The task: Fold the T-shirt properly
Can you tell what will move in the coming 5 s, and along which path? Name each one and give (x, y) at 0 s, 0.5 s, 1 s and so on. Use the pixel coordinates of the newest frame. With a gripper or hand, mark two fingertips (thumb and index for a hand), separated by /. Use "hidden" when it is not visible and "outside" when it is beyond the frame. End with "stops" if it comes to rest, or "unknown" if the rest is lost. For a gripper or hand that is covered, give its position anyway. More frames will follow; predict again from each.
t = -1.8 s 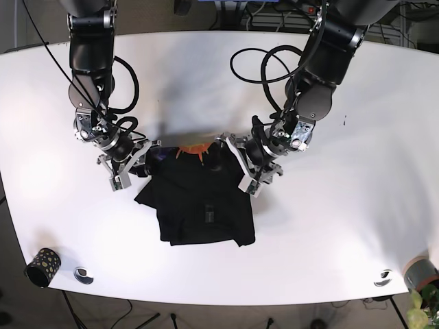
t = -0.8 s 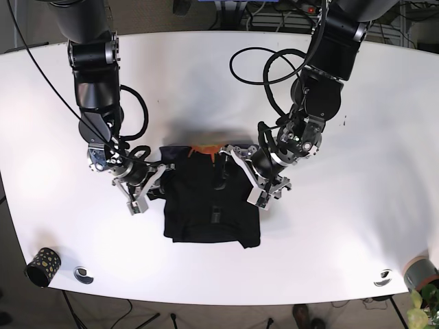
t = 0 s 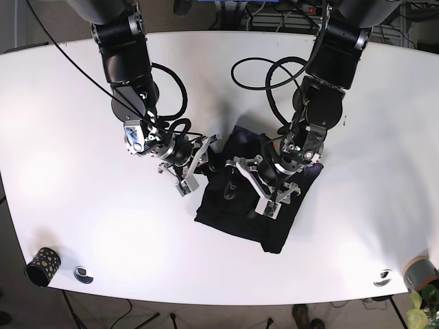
black printed T-shirt: (257, 190) (257, 190) (257, 190) (328, 185) (403, 154) (424, 136) (432, 129) stops
dark blue T-shirt: hidden hidden hidden hidden hidden hidden hidden hidden hidden (346, 321) (360, 300)
robot's left gripper: (254, 212)/(229, 202) (263, 215)/(231, 205) (267, 203)/(238, 189) (344, 194)/(315, 185) (419, 157)/(392, 151) outside/(435, 130) outside/(423, 153) (380, 192)/(349, 180) (346, 154)/(312, 143) (336, 81)/(299, 69) (336, 20)/(300, 11)
robot's right gripper: (215, 167)/(208, 170) (184, 180)/(177, 182) (182, 174)/(174, 176) (181, 176)/(174, 178) (183, 173)/(176, 175) (184, 157)/(177, 160) (180, 162)/(172, 165) (162, 171)/(154, 175) (124, 137)/(116, 139) (125, 76)/(116, 78) (136, 11)/(127, 13)

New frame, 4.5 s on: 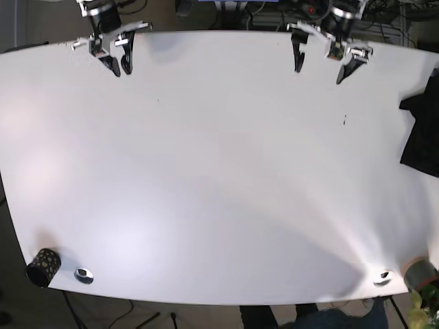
dark blue T-shirt: (346, 321) (360, 300) (374, 278) (254, 225) (188, 164) (163, 146) (171, 150) (214, 180) (213, 184) (213, 180) (213, 172)
hand on the left: outside outside outside (132, 321)/(122, 309) (119, 288)/(108, 279) (139, 278)/(127, 277) (144, 280)/(132, 280) (141, 274)/(129, 267) (139, 217)/(120, 194) (138, 172)/(118, 146) (171, 212)/(147, 182)
hand on the right: outside outside outside (56, 170)/(49, 152) (204, 209)/(211, 187) (275, 192)/(283, 170) (280, 178)/(291, 155) (308, 246)/(327, 228) (296, 232)/(318, 209) (307, 171)/(327, 149) (366, 181)/(368, 167)
robot's left gripper: (336, 81)/(299, 69) (336, 20)/(300, 11) outside outside outside (317, 9)/(292, 5) (322, 7)/(297, 4) (319, 10)/(293, 8) (315, 8)/(289, 5) (323, 1)/outside outside
robot's right gripper: (125, 76)/(116, 78) (136, 11)/(127, 13) outside outside outside (164, 1)/(157, 1) (164, 2)/(158, 3) (164, 4)/(157, 4) (163, 4)/(157, 4) outside outside

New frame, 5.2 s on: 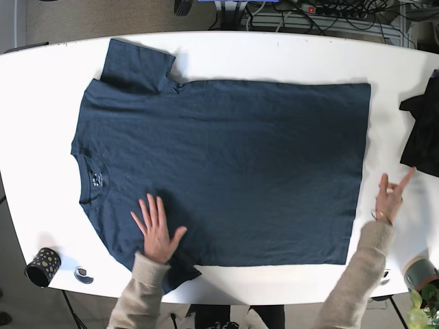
black printed T-shirt: (432, 129) (432, 129) (432, 129) (432, 129) (432, 129) (432, 135) (431, 164) (394, 302) hidden hidden hidden
hand on the left: (185, 228)/(159, 197) (184, 237)/(161, 214) (182, 261)/(154, 246) (211, 275)/(190, 261) (225, 276)/(202, 267) (244, 311)/(225, 306) (244, 319)/(234, 317) outside (237, 291)/(223, 270) outside outside
hand on the right: (389, 185)/(385, 174) (386, 213)/(373, 205) (388, 226)/(375, 221) (383, 210)/(405, 204) (395, 186)/(421, 166) (407, 169)/(428, 133) (420, 199)/(435, 171) outside outside (308, 232)/(325, 225) outside
robot's left gripper: outside (346, 3)/outside (358, 20)/(321, 14) (366, 40)/(329, 35) (367, 66)/(329, 61) (372, 97)/(328, 92) (373, 104)/(329, 100) (369, 106)/(325, 101) stops
robot's right gripper: outside outside (116, 1)/(108, 1) (112, 32)/(104, 32) (114, 53)/(94, 53) (107, 91)/(83, 86) (91, 92)/(73, 79) (101, 69)/(84, 56) (122, 60)/(104, 49) (126, 61)/(114, 53) (124, 59)/(122, 57)

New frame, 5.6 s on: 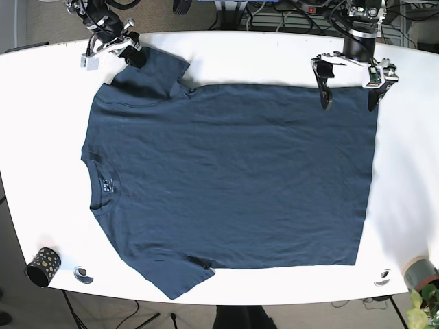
dark blue T-shirt: (223, 173) (223, 173) (223, 173) (223, 173) (223, 173) (223, 173) (223, 173) (223, 173) (223, 173) (222, 171) (217, 159)
robot's left gripper: (370, 105)/(327, 103) (372, 103)/(330, 102) (369, 103)/(327, 99) (370, 103)/(327, 99) (381, 97)/(343, 100) (390, 89)/(358, 96) (393, 82)/(365, 93) (381, 91)/(353, 101) (368, 96)/(362, 99) (360, 97)/(360, 97) (354, 87)/(353, 87)
robot's right gripper: (138, 64)/(136, 63) (138, 62)/(137, 62) (136, 62)/(123, 56) (138, 63)/(125, 56) (135, 64)/(133, 63) (135, 63)/(134, 63) (135, 63)/(134, 63) (134, 63)/(134, 63) (133, 63)/(132, 63) (131, 63)/(131, 63) (126, 48)/(125, 48)

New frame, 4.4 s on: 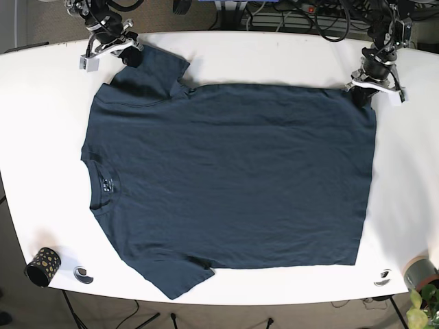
dark blue T-shirt: (223, 173) (218, 162) (214, 151) (212, 145) (210, 151) (209, 168) (211, 175) (213, 179) (214, 183) stops
robot's left gripper: (363, 99)/(362, 99) (355, 91)/(354, 91) (346, 65)/(345, 65) (337, 84)/(336, 84) (337, 119)/(337, 118) (341, 148)/(340, 148) (349, 172)/(348, 172) (353, 180)/(353, 180) (355, 182)/(355, 182) (370, 184)/(341, 194) (367, 183)/(337, 183)
robot's right gripper: (133, 64)/(132, 63) (127, 51)/(126, 51) (127, 29)/(127, 29) (120, 47)/(120, 47) (113, 91)/(113, 91) (98, 127)/(98, 127) (102, 153)/(101, 152) (99, 175)/(98, 175) (101, 185)/(101, 185) (110, 195)/(85, 182) (90, 158)/(61, 152)

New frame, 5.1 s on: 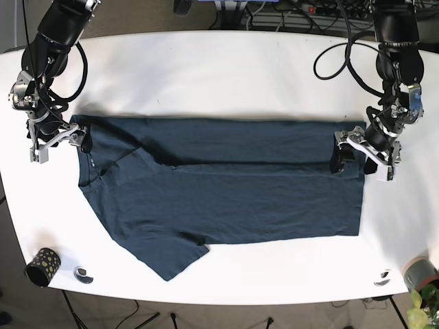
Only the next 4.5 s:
dark blue T-shirt: (214, 183) (214, 183) (214, 183) (214, 179) (214, 175) (215, 171) (222, 147) (230, 123) (230, 121) (231, 119)
robot's left gripper: (367, 176)/(336, 175) (359, 160)/(327, 153) (369, 149)/(337, 146) (370, 143)/(342, 142) (357, 142)/(356, 142) (356, 124)/(355, 124) (375, 96)/(374, 96) (385, 84)/(384, 84) (384, 91)/(364, 83) (386, 133)/(359, 124)
robot's right gripper: (88, 152)/(58, 146) (93, 134)/(64, 127) (88, 130)/(83, 129) (92, 130)/(88, 129) (91, 130)/(90, 129) (90, 115)/(89, 114) (95, 83)/(93, 83) (99, 61)/(98, 61) (112, 66)/(80, 63) (109, 105)/(75, 101)

